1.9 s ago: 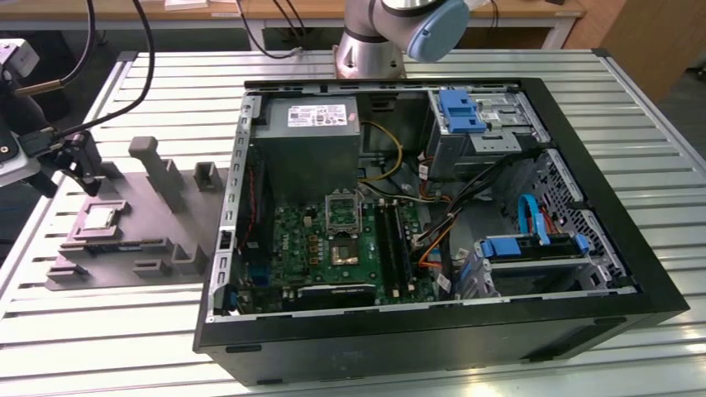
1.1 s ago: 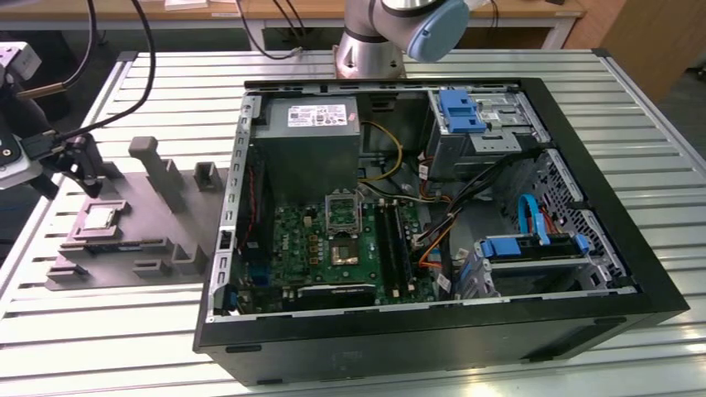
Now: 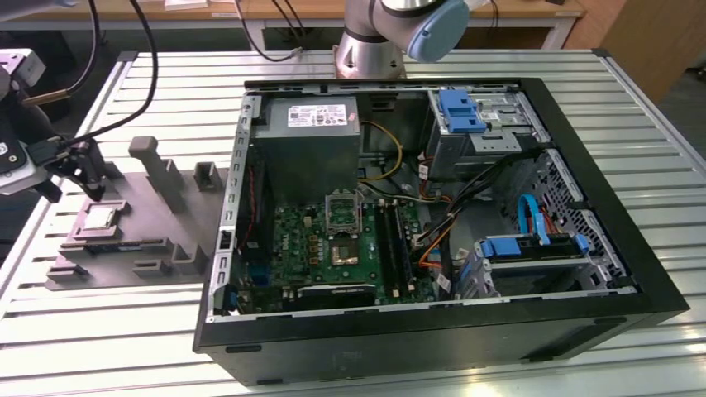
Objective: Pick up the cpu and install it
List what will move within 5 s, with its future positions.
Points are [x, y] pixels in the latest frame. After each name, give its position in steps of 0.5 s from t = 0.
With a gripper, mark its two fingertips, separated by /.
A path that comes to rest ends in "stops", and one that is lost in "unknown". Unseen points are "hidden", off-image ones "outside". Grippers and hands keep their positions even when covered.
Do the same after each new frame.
gripper: [103, 202]/[66, 205] [104, 204]/[67, 207] [107, 207]/[70, 209] [110, 211]/[74, 213] [113, 214]/[78, 216] [115, 216]/[80, 218] [117, 218]/[82, 220] [118, 219]/[83, 222] [120, 221]/[85, 223] stops

